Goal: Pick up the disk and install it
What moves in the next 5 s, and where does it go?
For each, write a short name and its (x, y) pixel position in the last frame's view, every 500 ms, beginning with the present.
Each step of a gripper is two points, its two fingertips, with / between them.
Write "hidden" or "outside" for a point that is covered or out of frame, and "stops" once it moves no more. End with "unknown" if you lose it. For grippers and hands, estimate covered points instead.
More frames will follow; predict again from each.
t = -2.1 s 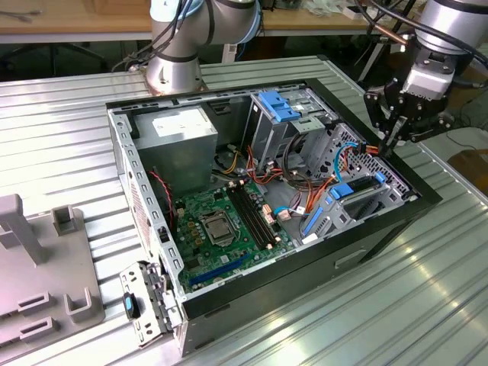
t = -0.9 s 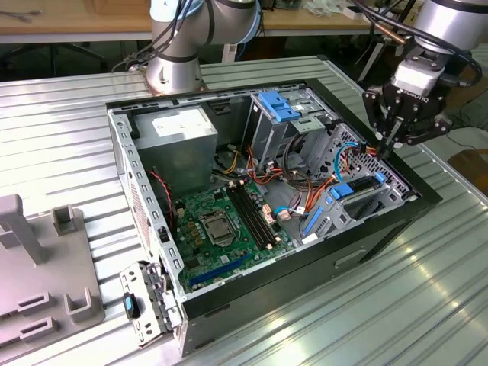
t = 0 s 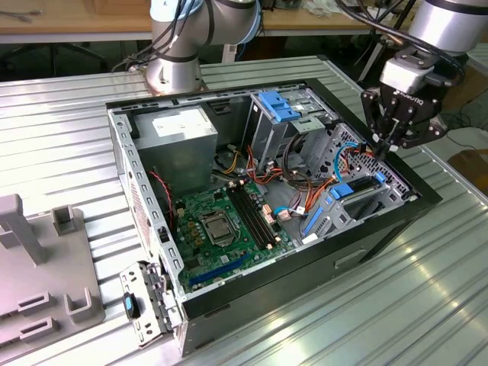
black SATA power connector: (377, 157) (375, 158) (372, 160) (369, 162) (367, 164) (366, 166) stops
gripper: (381, 152)/(385, 155) (381, 154)/(384, 157) (376, 156)/(380, 159) (375, 158)/(379, 160) (374, 161)/(378, 164) (373, 164)/(376, 167) (370, 163)/(373, 166) stops

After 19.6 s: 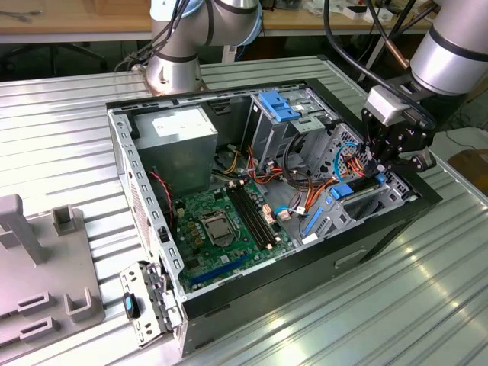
gripper: (373, 171)/(374, 171) (374, 171)/(374, 171) (375, 168)/(375, 169) (374, 160)/(374, 160) (375, 150)/(375, 150) (372, 145)/(372, 145) (373, 144)/(373, 144) (369, 139)/(373, 142) (359, 131)/(373, 142) (355, 129)/(369, 138) (357, 133)/(372, 142)

